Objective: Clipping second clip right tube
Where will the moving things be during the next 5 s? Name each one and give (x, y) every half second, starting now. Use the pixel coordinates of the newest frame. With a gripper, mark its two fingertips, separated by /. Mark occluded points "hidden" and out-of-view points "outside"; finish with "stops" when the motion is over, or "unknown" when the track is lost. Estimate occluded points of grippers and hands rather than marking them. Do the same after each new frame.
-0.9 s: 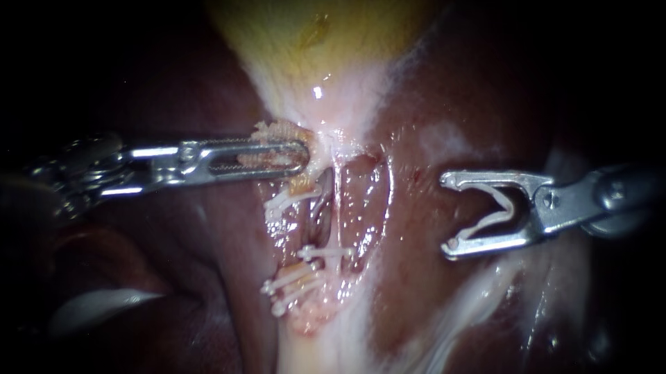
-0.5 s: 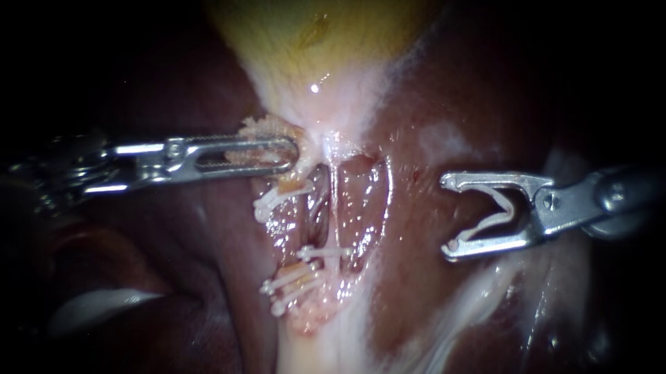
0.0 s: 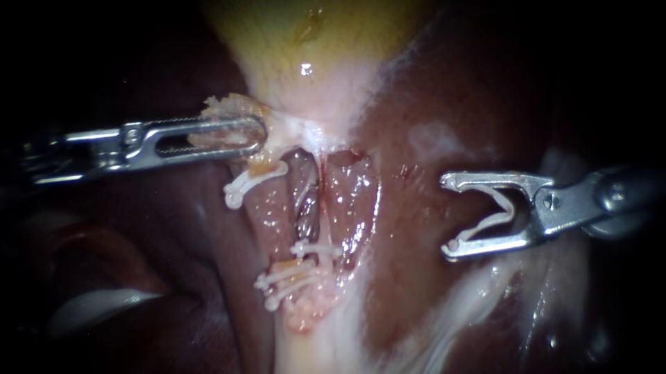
white surgical clip: (481, 215) (469, 215) (411, 215) (367, 213) (336, 218) (317, 227) (310, 232) (307, 252) (299, 258) (300, 257) (305, 257)
thin pink tissue tube: (325, 208) (319, 206) (319, 206) (319, 206) (319, 206) (318, 207) (316, 208) (309, 214) stops
left gripper: (266, 131)/(264, 139) (254, 128)/(252, 136) (253, 129)/(251, 137) (254, 130)/(252, 138) stops
right gripper: (441, 180)/(443, 253) (430, 180)/(432, 253) (377, 184)/(369, 249) (339, 186)/(325, 242) (313, 194)/(297, 246) (294, 205)/(280, 255) (286, 211)/(274, 261) (278, 230)/(270, 281) (270, 236)/(262, 288) (262, 249)/(258, 270) (265, 254)/(263, 266)

